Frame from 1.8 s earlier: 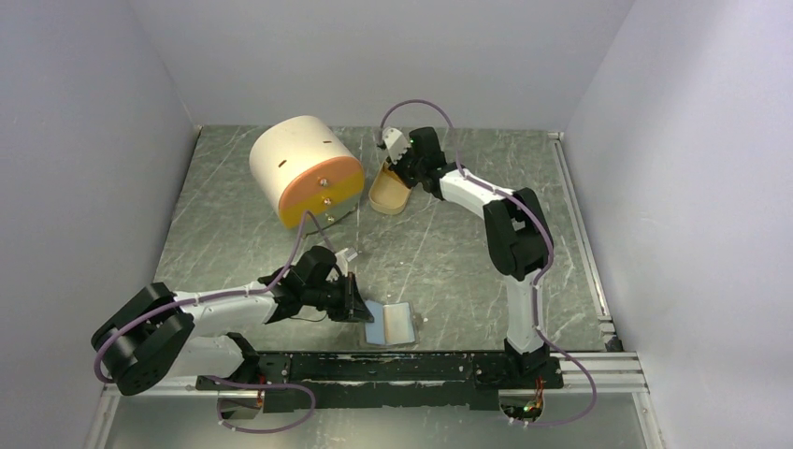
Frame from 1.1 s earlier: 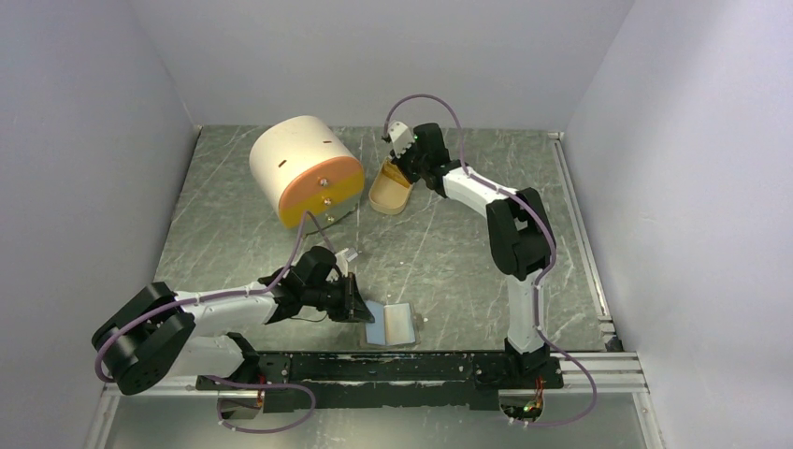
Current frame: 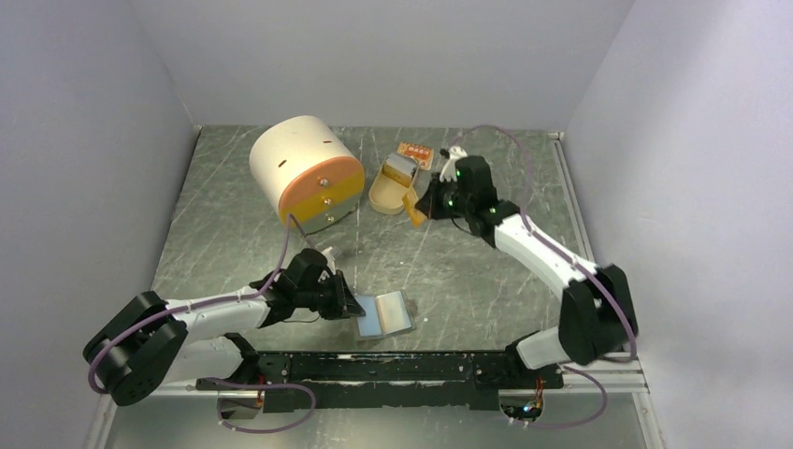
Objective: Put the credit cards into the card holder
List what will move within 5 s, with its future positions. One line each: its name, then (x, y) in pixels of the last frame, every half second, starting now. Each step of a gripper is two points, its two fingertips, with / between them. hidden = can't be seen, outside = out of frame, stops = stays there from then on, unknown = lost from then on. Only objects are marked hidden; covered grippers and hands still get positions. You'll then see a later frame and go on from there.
orange credit card: (414, 207) (395, 270) (385, 299) (382, 304) (381, 309) (384, 311) (380, 314) stops
robot's right gripper: (416, 206)/(416, 206) (394, 279)/(394, 279) (390, 296)/(390, 296) (386, 302)/(386, 302) (385, 307)/(385, 307) (389, 308)/(389, 308) (384, 312)/(384, 312) (379, 311)/(379, 311) (375, 312)/(380, 314) (371, 309)/(380, 310) (368, 311)/(382, 310)

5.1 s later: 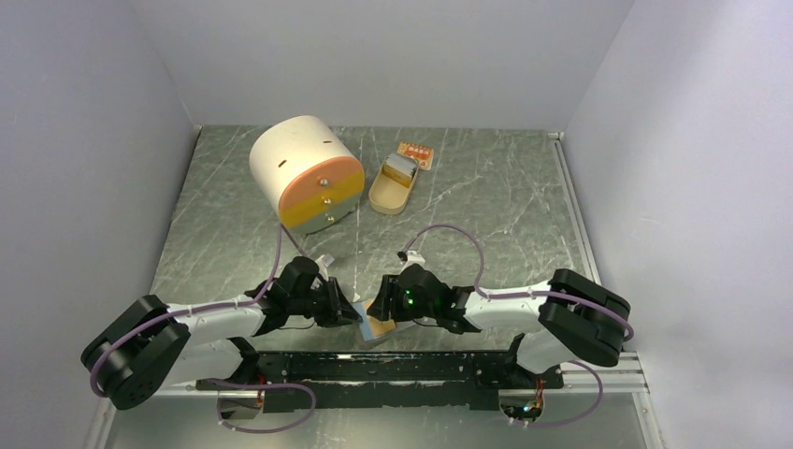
robot's right gripper: (369, 311)/(383, 310) (372, 310)/(387, 309) (374, 309)/(388, 309) (382, 307)/(397, 307) (377, 309)/(391, 308) (371, 313)/(383, 313) (392, 296)/(404, 295) (411, 301)/(420, 299) (416, 297)/(418, 297) (414, 301)/(417, 300) (412, 305)/(416, 304)

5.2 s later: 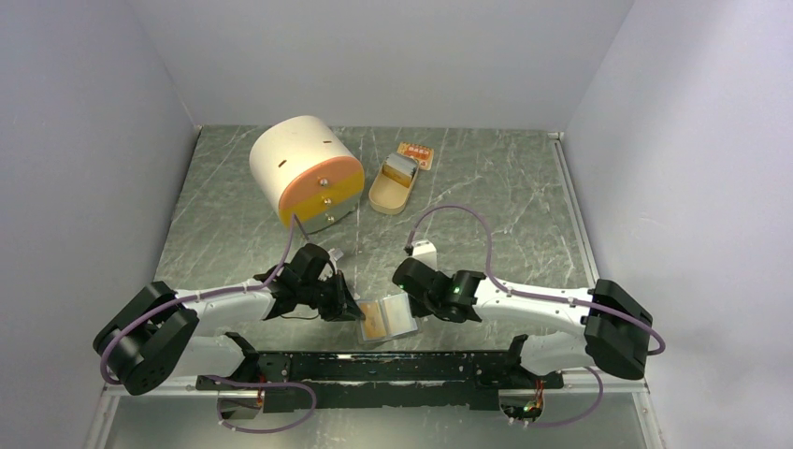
grey folding card holder: (388, 319) (397, 316) (405, 314) stops
robot's left gripper: (363, 317)/(363, 317) (372, 310)/(376, 308) (392, 302)/(395, 301) (391, 304)/(393, 303) (391, 304)/(392, 303) (391, 303)/(394, 302) (395, 302)/(398, 301) stops

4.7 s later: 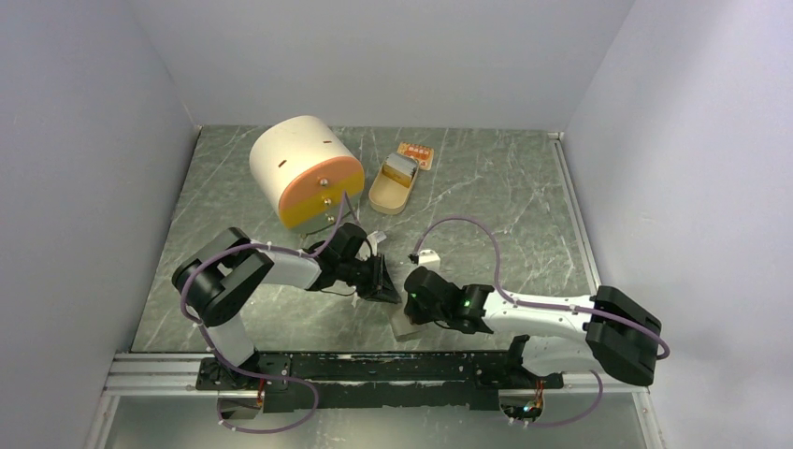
robot's right gripper: (407, 309)/(407, 309) (406, 308)/(409, 308) (411, 306)/(412, 306) (410, 302)/(415, 301) (412, 306)/(418, 304) (418, 304)/(418, 304) (415, 307)/(415, 307) (410, 308)/(410, 308) (407, 306)/(412, 304) (410, 306)/(421, 302) (413, 307)/(422, 303)

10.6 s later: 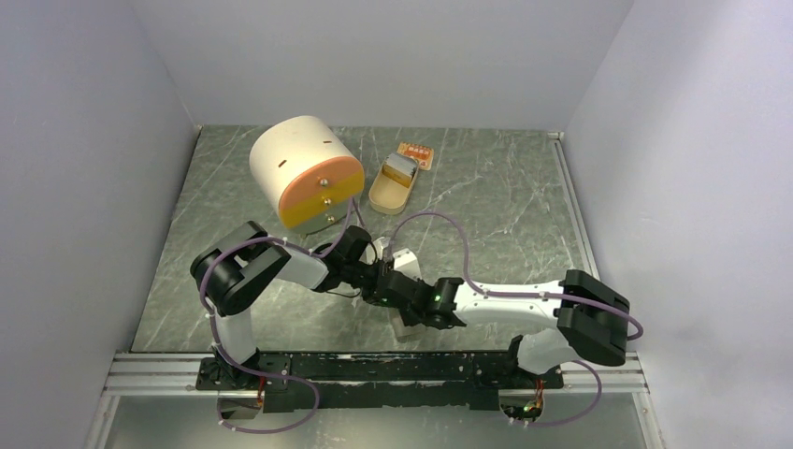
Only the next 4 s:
robot's right gripper: (404, 313)/(409, 311) (406, 311)/(410, 310) (408, 310)/(408, 310) (408, 310)/(408, 310) (405, 312)/(405, 312) (406, 313)/(406, 313) (404, 320)/(409, 318) (410, 298)/(415, 297) (409, 304)/(418, 303)

